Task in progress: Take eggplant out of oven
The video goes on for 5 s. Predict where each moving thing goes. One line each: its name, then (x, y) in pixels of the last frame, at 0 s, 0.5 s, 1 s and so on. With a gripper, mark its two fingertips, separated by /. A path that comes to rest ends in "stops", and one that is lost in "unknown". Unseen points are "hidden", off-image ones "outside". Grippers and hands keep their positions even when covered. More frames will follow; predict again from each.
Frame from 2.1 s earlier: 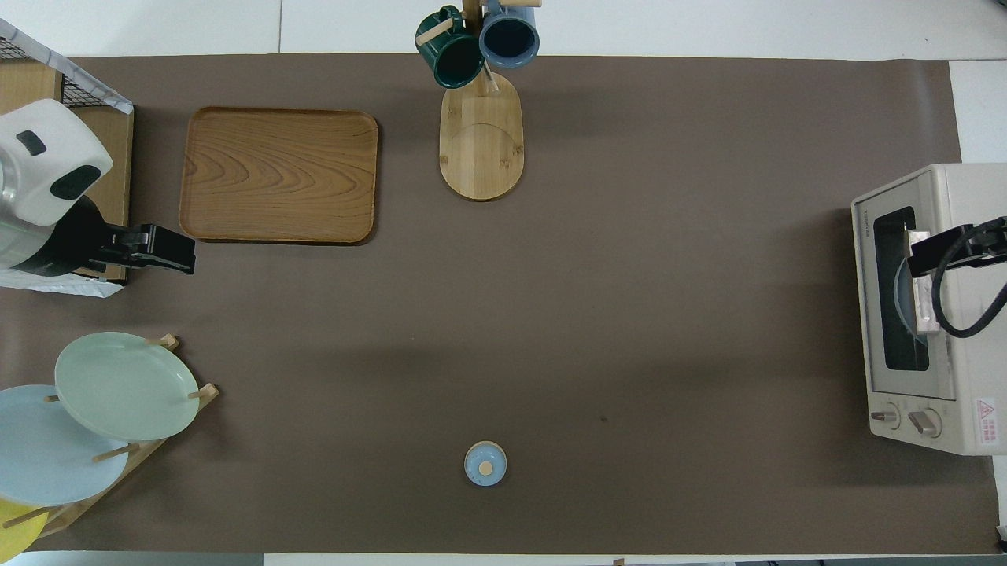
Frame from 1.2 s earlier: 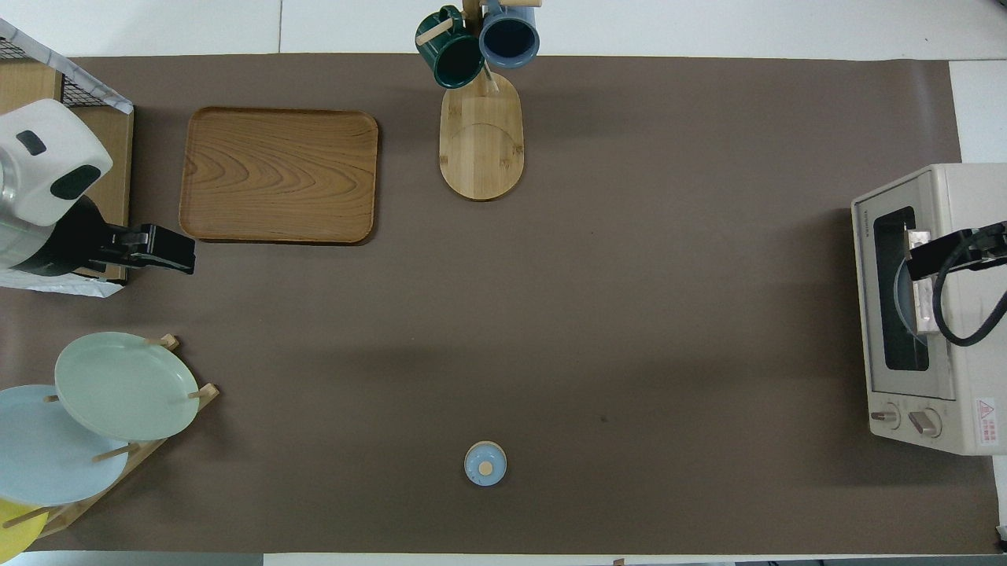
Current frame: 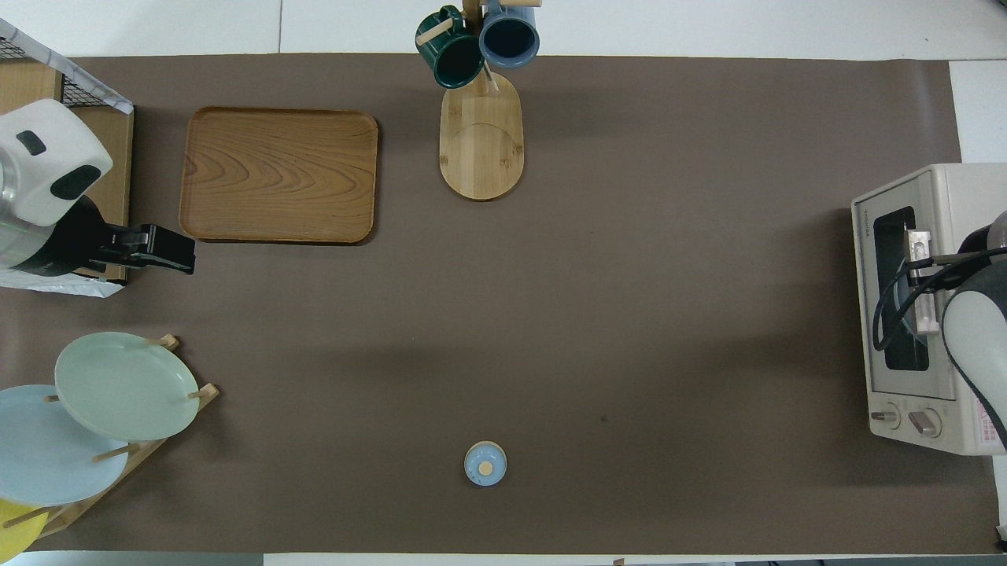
toaster oven door: (903, 288) (900, 288) (868, 290) (827, 294) (820, 296) stops
robot's right gripper: (927, 286)/(926, 286) (916, 288)/(915, 289) (848, 288)/(847, 288) (766, 290)/(765, 291) (754, 293)/(753, 294) (740, 296)/(740, 296) (744, 291)/(736, 291) (834, 293)/(809, 296) (837, 294)/(815, 298) (824, 298)/(823, 298) (648, 306)/(647, 307)

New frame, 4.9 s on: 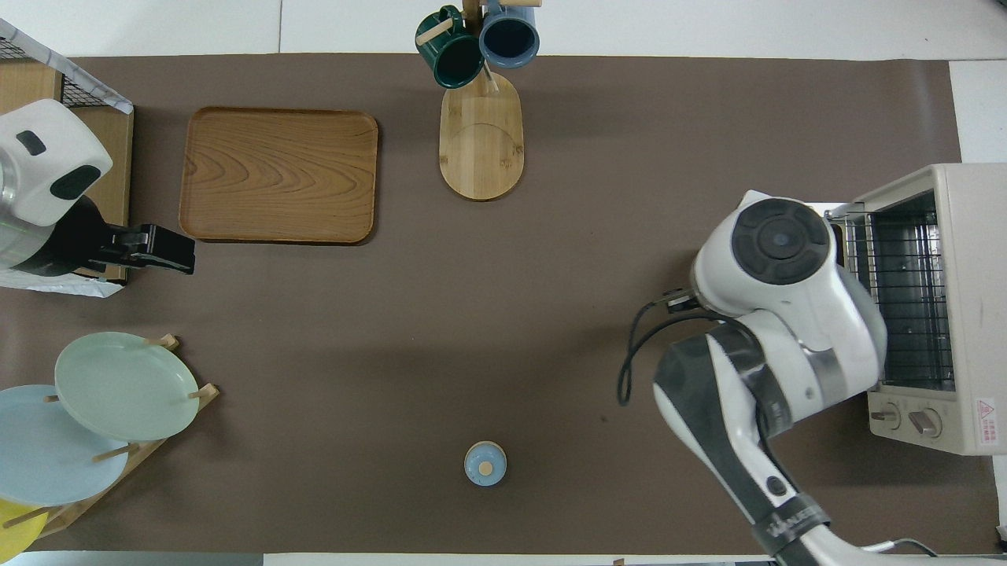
toaster oven door: (817, 296) (817, 296) (817, 296) (817, 296) (817, 296) (817, 296) (817, 296) (817, 296) (882, 290) (903, 288) (903, 288)
light blue plate: hidden (632, 294) (525, 335) hidden hidden (510, 338) stops
dark purple eggplant: hidden (659, 289) (548, 332) hidden hidden (532, 335) stops
robot's left gripper: (185, 262)/(100, 261) (185, 262)/(100, 261) (185, 262)/(100, 261) (185, 262)/(100, 261) (184, 262)/(100, 261) (185, 261)/(100, 260) (258, 262)/(180, 257) (432, 278)/(364, 276) (534, 327)/(475, 324) (552, 334)/(496, 331) (557, 337)/(503, 334)
robot's right gripper: (706, 298)/(705, 298) (515, 309)/(514, 309) (451, 341)/(449, 341) (484, 305)/(456, 304) (618, 270)/(617, 270) (712, 290)/(711, 291) (745, 298)/(744, 298) (754, 296)/(753, 297) (809, 286)/(808, 286) (919, 286)/(918, 286) (948, 297)/(947, 297)

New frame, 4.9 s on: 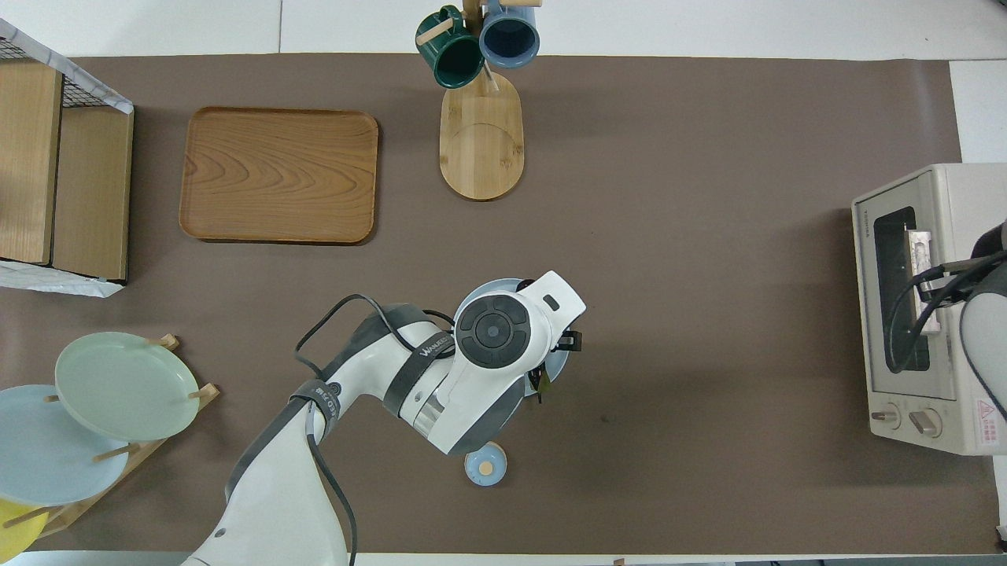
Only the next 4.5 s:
dark purple eggplant: (532, 335) (532, 335) (513, 327) (438, 271) (295, 188) (273, 159) stops
robot's left gripper: (559, 338)/(504, 335) (544, 330)/(503, 328) (522, 321)/(499, 320) (436, 252)/(411, 252) (293, 178)/(269, 179) (281, 151)/(258, 150) (292, 146)/(236, 144) (224, 160)/(153, 160) (152, 243)/(61, 245) (173, 246)/(87, 249)
robot's right gripper: (944, 298)/(943, 299) (950, 297)/(925, 300) (974, 297)/(887, 305) (987, 283)/(899, 289) (985, 281)/(898, 287) (990, 285)/(902, 290) (999, 286)/(910, 290) stops

